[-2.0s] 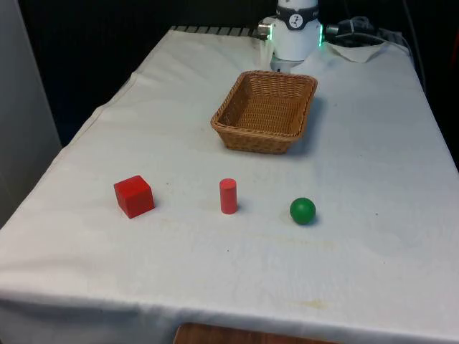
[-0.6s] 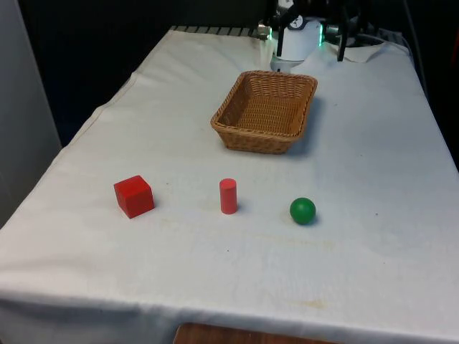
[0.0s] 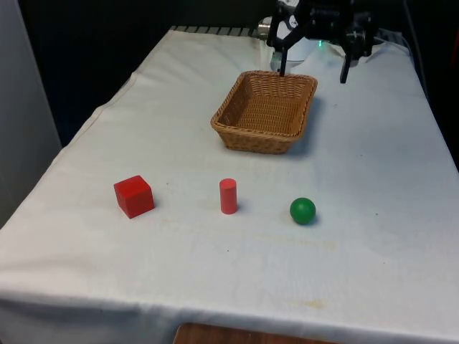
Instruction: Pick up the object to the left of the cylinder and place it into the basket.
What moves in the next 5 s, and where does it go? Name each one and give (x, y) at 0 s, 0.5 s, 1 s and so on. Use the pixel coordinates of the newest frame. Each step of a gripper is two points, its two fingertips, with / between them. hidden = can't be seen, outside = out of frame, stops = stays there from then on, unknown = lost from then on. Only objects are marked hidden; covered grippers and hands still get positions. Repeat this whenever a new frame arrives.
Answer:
green ball: (303, 211) (303, 211) (303, 211) (303, 211) (303, 211) (303, 211) (303, 211) (303, 211) (302, 211) (301, 209) (301, 201)
robot gripper: (282, 76)/(343, 82) (282, 97)/(342, 106) (284, 121)/(344, 127) (285, 144)/(346, 148) (284, 166)/(343, 170) (283, 188)/(341, 193) (283, 203)/(339, 207) (278, 212)/(334, 215) (277, 215)/(324, 218) (285, 219)/(315, 221) (285, 211)/(316, 214)

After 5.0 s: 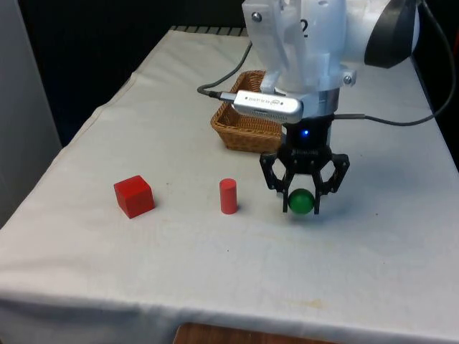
green ball: (301, 201) (302, 184) (303, 158) (303, 138) (303, 119) (298, 106) (291, 96) (280, 89) (270, 86) (267, 91) (265, 99)
robot gripper: (285, 211)/(316, 214) (285, 196)/(318, 197) (287, 169)/(320, 170) (287, 149)/(319, 150) (286, 129)/(318, 129) (282, 117)/(313, 116) (277, 107)/(305, 106) (266, 98)/(293, 98) (257, 95)/(283, 95) (255, 100)/(279, 100) (253, 107)/(278, 106)

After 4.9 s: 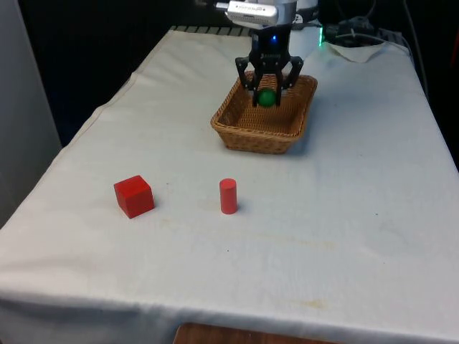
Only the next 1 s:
green ball: (267, 97) (258, 106) (250, 114)
robot gripper: (255, 106)/(278, 105) (247, 112)/(278, 110) (238, 117)/(278, 115)

